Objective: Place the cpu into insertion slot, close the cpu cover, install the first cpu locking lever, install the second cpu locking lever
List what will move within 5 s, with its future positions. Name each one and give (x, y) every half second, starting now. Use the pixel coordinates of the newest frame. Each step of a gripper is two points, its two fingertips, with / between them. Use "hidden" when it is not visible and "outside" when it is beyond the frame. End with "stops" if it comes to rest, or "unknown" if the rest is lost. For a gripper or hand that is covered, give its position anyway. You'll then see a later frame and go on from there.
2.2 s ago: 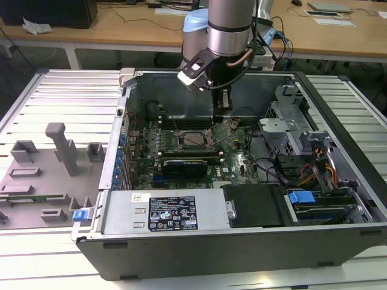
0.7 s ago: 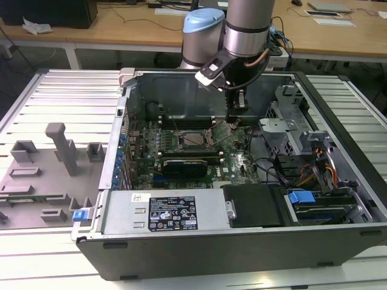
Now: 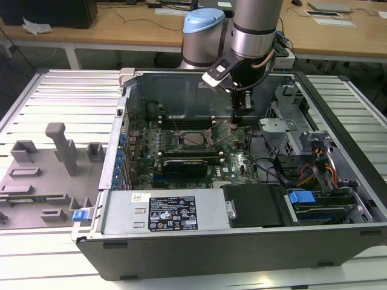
metal cpu cover: (219, 132) (219, 132) (219, 132) (218, 132) (218, 131) (215, 130) (212, 129) (200, 135) (195, 138) stops
gripper: (236, 123)/(236, 123) (236, 126)/(236, 125) (237, 128)/(237, 128) (237, 130)/(236, 130) (233, 130)/(233, 130) (226, 130)/(226, 130) (222, 130)/(222, 129) (214, 130)/(214, 130) (209, 130)/(209, 130) stops

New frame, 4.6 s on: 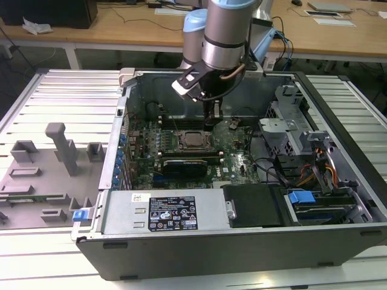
gripper: (207, 130)/(207, 130) (210, 130)/(210, 130) (208, 131)/(208, 131) (204, 132)/(204, 132) (203, 133)/(203, 132) (198, 133)/(198, 133) (197, 134)/(197, 134) stops

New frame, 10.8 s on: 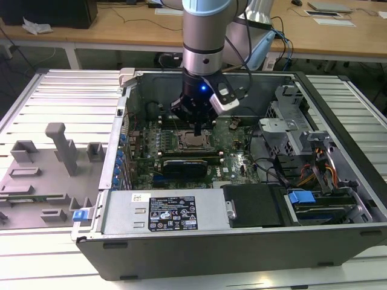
gripper: (197, 134)/(197, 134) (196, 134)/(196, 134) (196, 134)/(195, 134) (195, 134)/(195, 134) (195, 134)/(195, 134) (192, 134)/(192, 134) (188, 134)/(188, 134) (182, 134)/(181, 134) (177, 134)/(177, 134) (173, 134)/(173, 134) (172, 133)/(172, 133)

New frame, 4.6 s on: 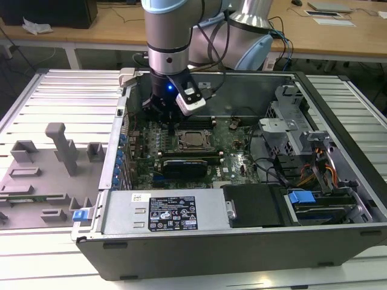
cpu locking lever: (174, 121) (174, 121) (174, 121) (174, 121) (175, 121) (176, 121) (177, 121) (178, 120) (183, 122) (187, 124) (190, 125)
gripper: (172, 134)/(172, 134) (172, 132)/(172, 132) (172, 129)/(172, 129) (170, 126)/(169, 126) (167, 122)/(167, 122) (166, 118)/(165, 118) (169, 118)/(168, 118) (175, 118)/(175, 118) (182, 118)/(181, 118) (188, 118)/(188, 118) (190, 118)/(189, 118)

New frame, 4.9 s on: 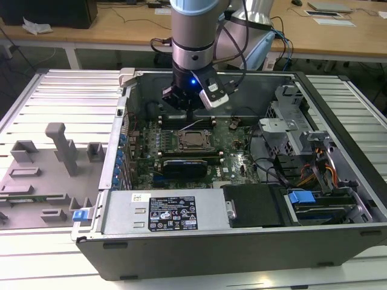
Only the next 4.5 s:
gripper: (189, 118)/(189, 118) (192, 119)/(192, 119) (194, 119)/(194, 119) (195, 121)/(195, 121) (195, 123)/(195, 123) stops

